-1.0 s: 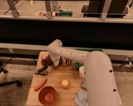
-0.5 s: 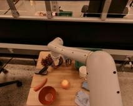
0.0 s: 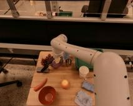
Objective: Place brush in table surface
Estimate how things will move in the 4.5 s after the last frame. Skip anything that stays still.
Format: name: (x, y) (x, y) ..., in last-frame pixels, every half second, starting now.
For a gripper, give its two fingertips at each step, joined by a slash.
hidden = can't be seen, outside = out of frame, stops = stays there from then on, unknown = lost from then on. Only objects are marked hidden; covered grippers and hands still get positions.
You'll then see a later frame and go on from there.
black-handled brush: (49, 65) (52, 66) (54, 68) (55, 70) (56, 72) (57, 73) (58, 75) (58, 77) stops
robot's right gripper: (55, 60)/(54, 59) (56, 60)/(56, 60) (59, 63)/(59, 62) (61, 65)/(61, 64) (62, 67)/(61, 66) (63, 68)/(63, 68) (64, 70)/(63, 69) (65, 73)/(62, 66) (66, 75)/(62, 64) (66, 75)/(62, 63)

